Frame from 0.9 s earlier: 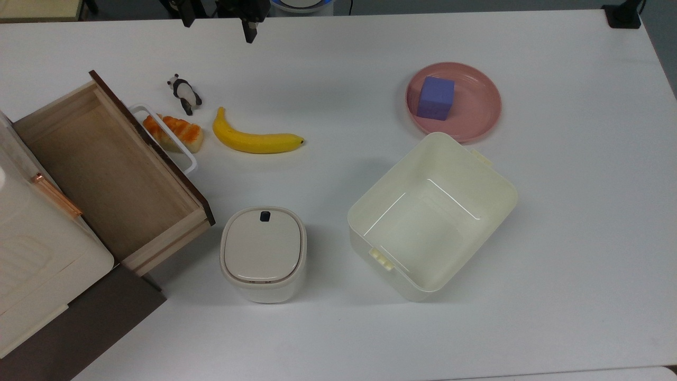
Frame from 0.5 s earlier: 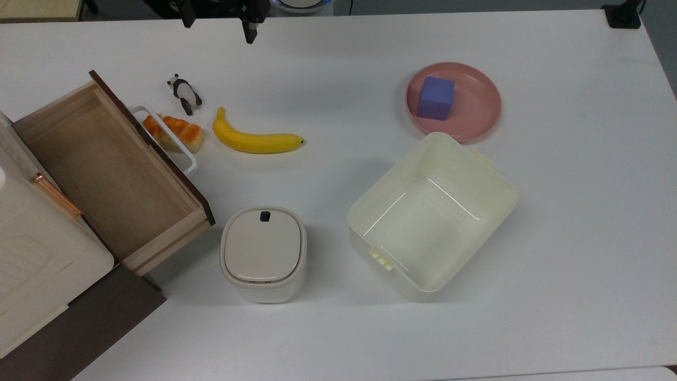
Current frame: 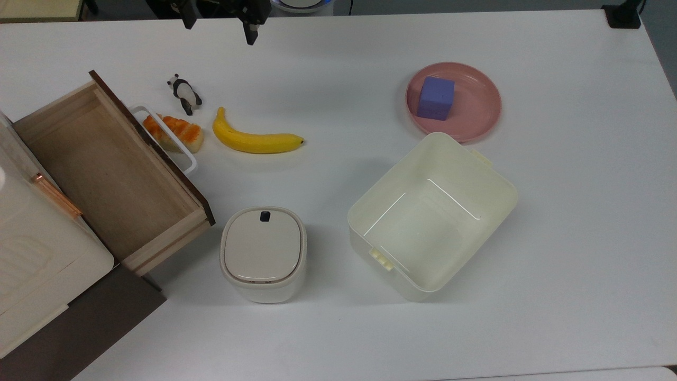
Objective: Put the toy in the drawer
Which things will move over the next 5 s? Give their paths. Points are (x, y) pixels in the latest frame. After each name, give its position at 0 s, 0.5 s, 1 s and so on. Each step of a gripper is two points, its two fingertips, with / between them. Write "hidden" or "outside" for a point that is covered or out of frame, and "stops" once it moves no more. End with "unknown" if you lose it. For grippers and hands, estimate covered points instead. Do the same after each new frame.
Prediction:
black and white toy panda: (185, 94) (185, 94) (185, 94) (185, 94) (185, 94) (185, 94) (185, 94) hidden hidden hidden (208, 94)
gripper: (193, 25)/(250, 39) (195, 27)/(250, 42) (193, 28)/(248, 43) (179, 33)/(236, 48) (169, 58)/(223, 71) (178, 73)/(227, 82) (182, 76)/(227, 82) (167, 83)/(210, 87) (166, 87)/(200, 89) (170, 88)/(190, 89) (187, 92)/(209, 94)

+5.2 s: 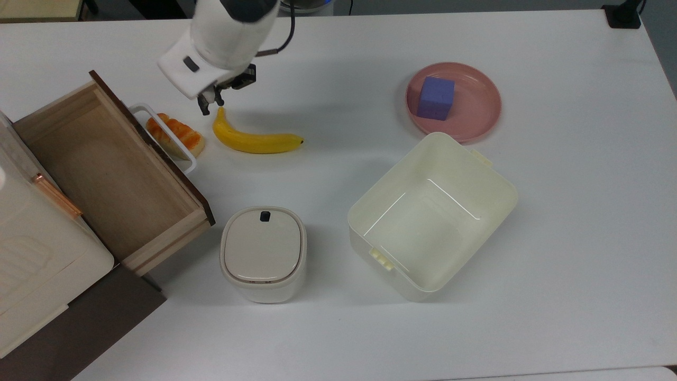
black and white toy panda: (208, 94) (152, 80) (96, 93) (70, 122) (86, 144) (117, 161) stops
gripper: (191, 85)/(214, 87) (144, 73)/(170, 79) (83, 90)/(108, 101) (72, 110)/(95, 122) (49, 108)/(96, 135) (53, 87)/(101, 115) (111, 25)/(165, 50) (165, 23)/(221, 39) outside outside outside/(237, 6)

